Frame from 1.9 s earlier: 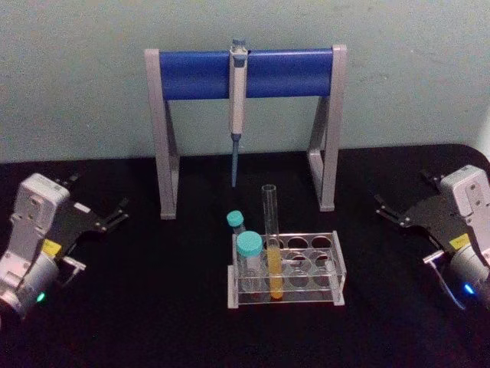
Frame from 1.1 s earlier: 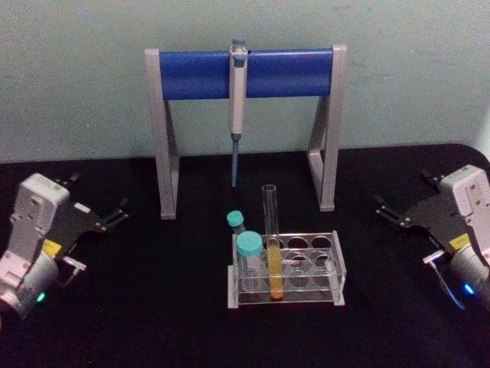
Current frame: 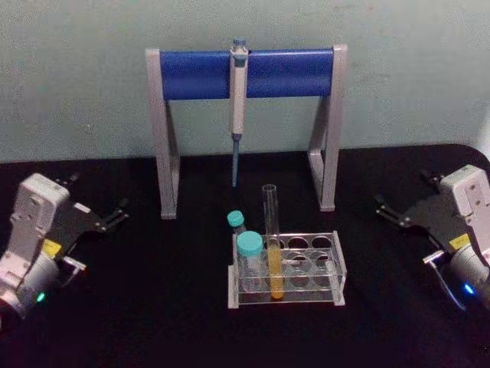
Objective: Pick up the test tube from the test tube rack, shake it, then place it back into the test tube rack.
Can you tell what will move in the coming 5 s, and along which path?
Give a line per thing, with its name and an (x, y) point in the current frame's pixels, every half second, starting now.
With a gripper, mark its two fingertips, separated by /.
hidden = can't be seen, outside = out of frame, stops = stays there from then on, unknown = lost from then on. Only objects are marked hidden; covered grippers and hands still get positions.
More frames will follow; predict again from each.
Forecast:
robot's right gripper: (380, 197)/(424, 172) (368, 203)/(411, 177) (327, 218)/(364, 190) (287, 232)/(316, 201) (265, 226)/(294, 193) (258, 228)/(286, 195) (257, 229)/(286, 196) (261, 222)/(281, 200) (269, 215)/(276, 207) stops

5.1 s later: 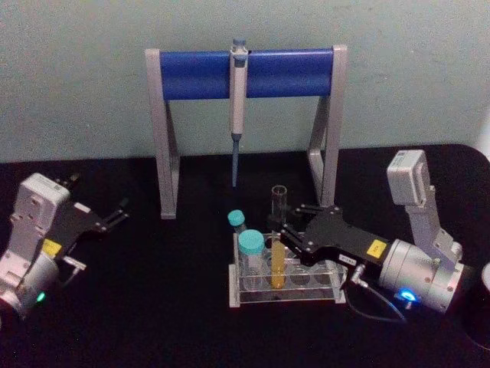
glass test tube with orange liquid: (278, 237) (286, 209) (296, 180) (302, 177) (310, 192) (291, 180) (310, 176) (295, 195) (287, 173) (299, 180) (294, 189)
robot's right gripper: (273, 216)/(280, 207) (282, 189)/(290, 180) (295, 156)/(304, 148) (298, 147)/(307, 139) (315, 167)/(324, 159) (283, 160)/(291, 151) (315, 152)/(325, 144) (287, 175)/(295, 166) (284, 150)/(293, 142) (306, 153)/(315, 145) (282, 175)/(291, 166)

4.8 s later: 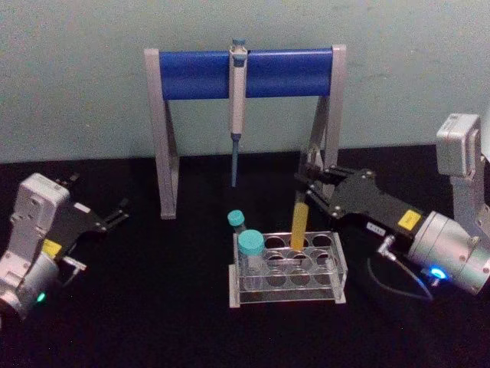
glass test tube with orange liquid: (303, 197) (281, 176) (290, 167) (292, 169) (289, 192) (285, 204) (282, 217) (280, 229) (278, 241) stops
robot's right gripper: (299, 175)/(307, 167) (279, 154)/(288, 146) (288, 145)/(297, 137) (289, 147)/(298, 139) (286, 171)/(295, 162) (282, 188)/(290, 178) (276, 197)/(284, 188) (274, 212)/(282, 204) (273, 221)/(281, 212) (273, 225)/(281, 216) (272, 225)/(281, 215)

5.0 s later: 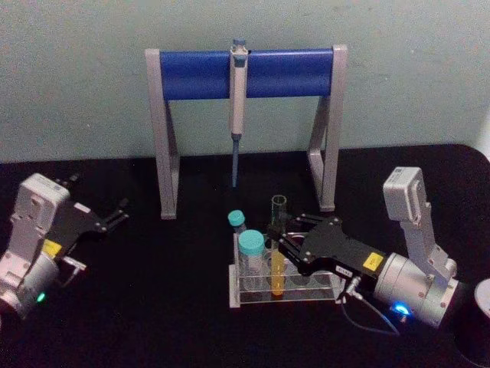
robot's right gripper: (272, 225)/(281, 215) (264, 232)/(287, 207) (261, 237)/(292, 203) (264, 217)/(296, 183) (321, 162)/(367, 137) (356, 199)/(404, 186) (357, 227)/(402, 217) (356, 233)/(401, 222) stops

